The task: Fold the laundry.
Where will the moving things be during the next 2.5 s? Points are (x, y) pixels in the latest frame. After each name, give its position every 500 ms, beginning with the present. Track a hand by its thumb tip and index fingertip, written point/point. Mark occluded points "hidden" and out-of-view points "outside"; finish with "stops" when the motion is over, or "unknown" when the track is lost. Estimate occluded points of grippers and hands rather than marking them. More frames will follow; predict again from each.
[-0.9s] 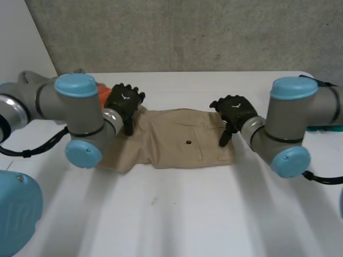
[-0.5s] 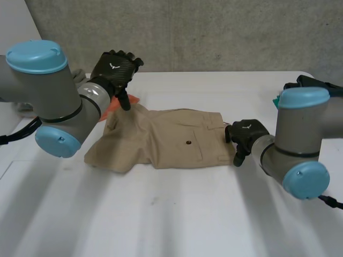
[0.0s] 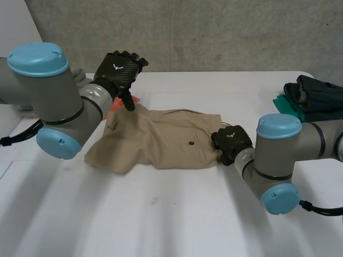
khaki shorts: (160, 140) (169, 142) (174, 143) (178, 143) (178, 147) (163, 157)
left black-gloved robot hand: (131, 110)/(147, 64) (124, 107)/(138, 60) (121, 106)/(134, 58) (123, 107)/(135, 58) (114, 100)/(124, 49) (93, 83)/(100, 26)
right black-gloved robot hand: (223, 161)/(216, 148) (245, 147)/(236, 125) (253, 147)/(243, 121) (256, 149)/(249, 131) (233, 130)/(228, 120) (132, 126)/(120, 113)

